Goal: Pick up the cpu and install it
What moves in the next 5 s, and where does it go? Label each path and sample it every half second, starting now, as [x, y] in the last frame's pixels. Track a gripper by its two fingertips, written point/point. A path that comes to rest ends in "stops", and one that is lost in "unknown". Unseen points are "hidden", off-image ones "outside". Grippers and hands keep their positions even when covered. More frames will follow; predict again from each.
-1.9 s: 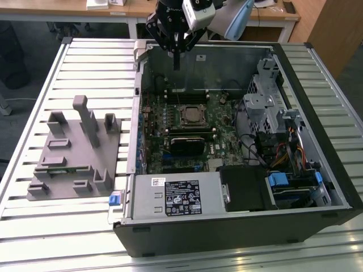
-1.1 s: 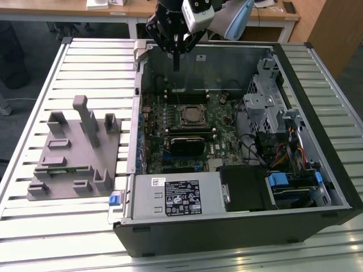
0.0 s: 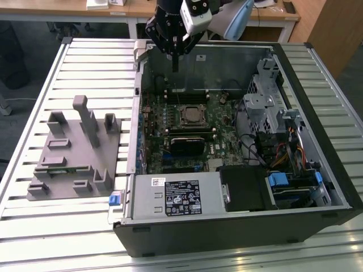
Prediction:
robot gripper: [174, 72]/[177, 72] [173, 73]/[176, 73] [172, 73]/[176, 73] [172, 74]/[175, 74] [171, 74]/[174, 74] [171, 75]/[174, 75] [171, 76]/[173, 76] [170, 77]/[173, 77] [170, 79]/[173, 79] stops

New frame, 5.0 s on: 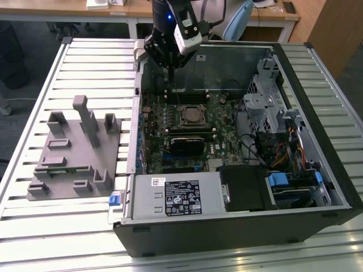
robot gripper: [170, 82]/[173, 82] [169, 82]/[172, 82] [168, 83]/[171, 83] [167, 85]/[171, 85] [167, 88]/[170, 88] stops

